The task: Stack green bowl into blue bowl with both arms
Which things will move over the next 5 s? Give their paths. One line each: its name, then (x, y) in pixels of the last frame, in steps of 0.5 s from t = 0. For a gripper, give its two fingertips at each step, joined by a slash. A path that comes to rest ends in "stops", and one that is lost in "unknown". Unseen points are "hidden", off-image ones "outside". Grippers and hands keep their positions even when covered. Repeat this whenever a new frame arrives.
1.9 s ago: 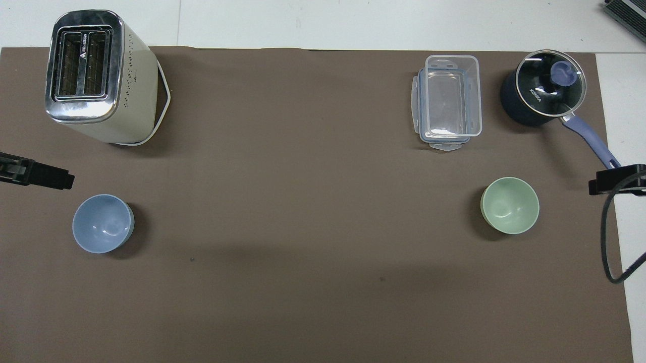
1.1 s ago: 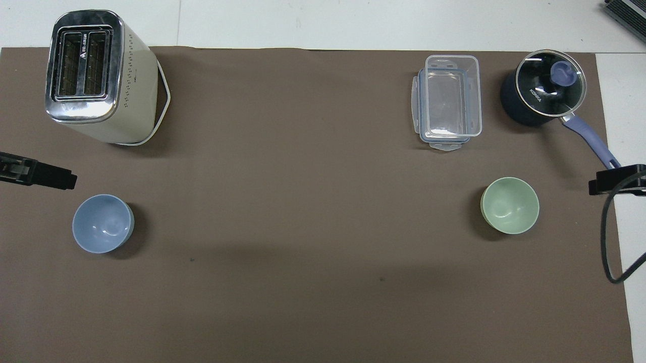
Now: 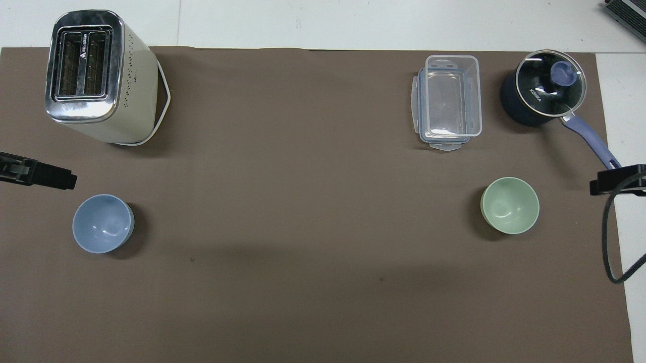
robot's left gripper: (69, 181)/(14, 171) (69, 181)/(13, 171) (69, 181)/(13, 171) (67, 181)/(13, 172) (67, 181)/(13, 172) (51, 185)/(5, 178) (45, 203)/(9, 192) (54, 220)/(25, 209) (76, 218)/(49, 211) (91, 216)/(71, 212) (87, 214)/(85, 213)

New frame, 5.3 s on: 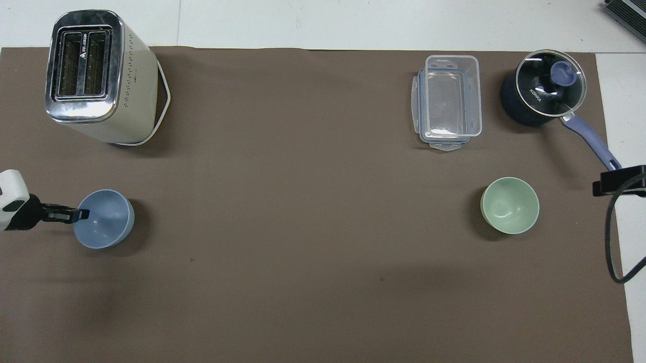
blue bowl: (104, 219) (111, 215) (182, 212) (258, 213) (301, 220) (312, 224) stops
robot's left gripper: (86, 213)/(85, 213) (91, 206)/(90, 205) (161, 203)/(160, 203) (236, 207)/(234, 207) (281, 215)/(279, 215) (288, 218)/(287, 218) (297, 217)/(276, 214) (272, 199)/(236, 196) (156, 180)/(114, 172) (74, 162)/(20, 151) (58, 156)/(1, 145)
robot's right gripper: outside/(598, 189) outside/(598, 189) outside/(599, 189) outside/(599, 190) outside/(599, 190) outside/(600, 190) outside/(600, 190) outside/(590, 193) (602, 187)/(553, 187) (563, 175)/(523, 179) (556, 194)/(521, 203)

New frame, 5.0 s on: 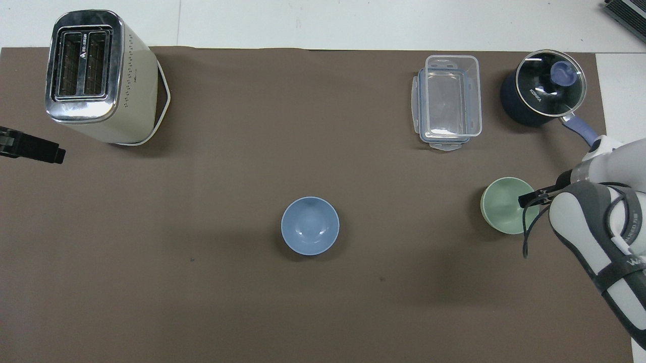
green bowl: (510, 206) (510, 206) (510, 206) (512, 204) (510, 201) (465, 197) (396, 198) (332, 207) (313, 212) (311, 223) (308, 222)
robot's left gripper: (57, 155)/(0, 144) (58, 163)/(1, 152) (60, 178)/(5, 167) stops
robot's right gripper: (556, 194)/(521, 202) (549, 199)/(516, 206) (536, 202)/(522, 205) (533, 199)/(531, 199) (538, 192)/(536, 192) (489, 193)/(487, 194) (422, 198)/(420, 198) (358, 214)/(356, 213) (341, 218)/(339, 217) (341, 229)/(339, 229) (335, 227)/(333, 226)

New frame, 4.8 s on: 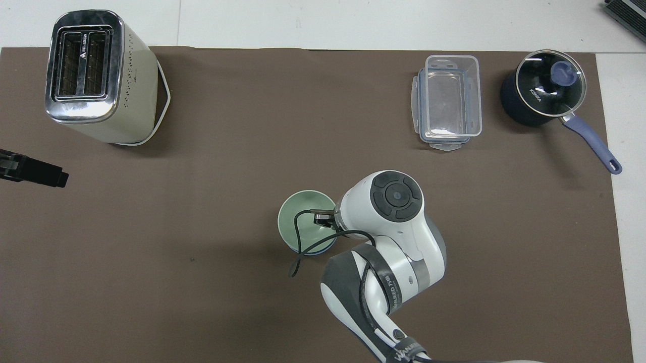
robot's right gripper: (337, 226)/(335, 225) (336, 229)/(334, 229) (336, 229)/(334, 229) (335, 228)/(333, 227) (336, 228)/(333, 227) (339, 228)/(330, 227) (363, 206)/(331, 202) (434, 172)/(391, 165) (515, 172)/(465, 160) (618, 181)/(559, 170) outside/(589, 177)

